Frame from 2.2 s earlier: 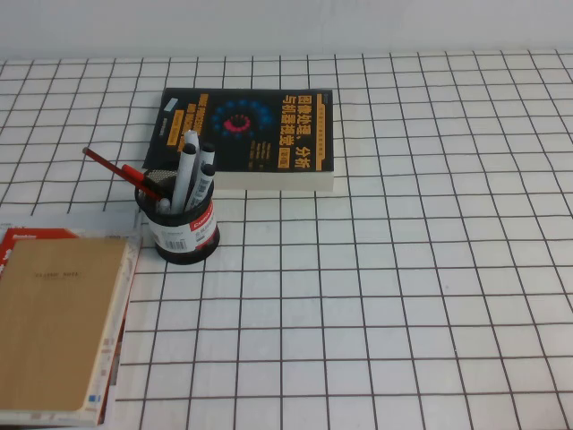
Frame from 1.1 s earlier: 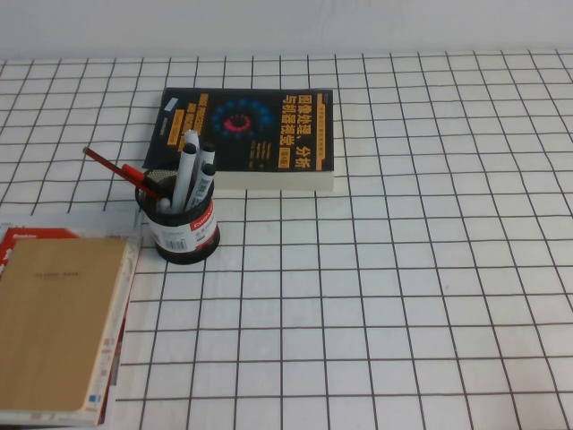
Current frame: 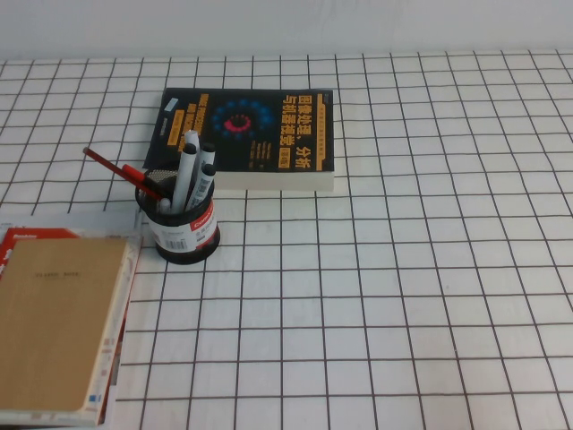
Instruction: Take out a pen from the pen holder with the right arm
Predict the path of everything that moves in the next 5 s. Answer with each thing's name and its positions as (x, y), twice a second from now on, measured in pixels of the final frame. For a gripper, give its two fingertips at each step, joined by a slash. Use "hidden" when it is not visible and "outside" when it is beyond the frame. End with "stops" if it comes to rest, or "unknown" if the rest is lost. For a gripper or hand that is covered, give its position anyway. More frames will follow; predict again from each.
black mesh pen holder: (179, 217) (179, 217) (179, 217) (179, 217) (179, 217) (179, 217) (179, 217) (179, 217) (177, 216) (172, 217) (167, 218)
black robot gripper: outside outside (411, 249)/(420, 235) (271, 245)/(293, 230) (184, 231)/(211, 212) (151, 220)/(184, 203) (143, 213)/(184, 194) (138, 192)/(177, 176) (142, 193)/(166, 183) (147, 195)/(162, 188) (151, 185)/(163, 179)

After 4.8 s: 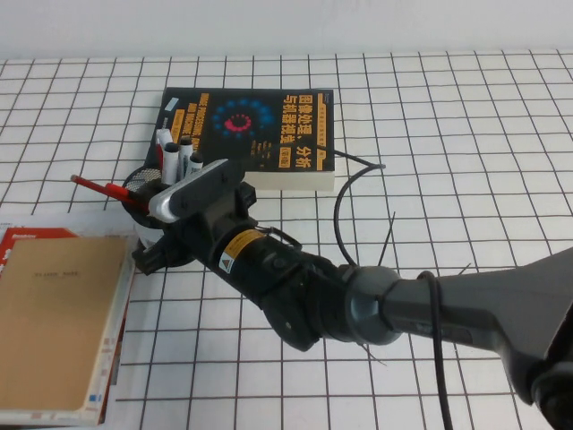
grey pen: hidden hidden (324, 237) (331, 282) (300, 277) (289, 279) (272, 280) stops
black robot gripper: (152, 195)/(165, 189) (149, 170)/(159, 165) (281, 185)/(292, 184) (326, 235)/(343, 232) (290, 235)/(307, 231) (277, 239)/(297, 235) (276, 222)/(304, 220) (348, 199)/(363, 195) (486, 257)/(495, 257) outside outside

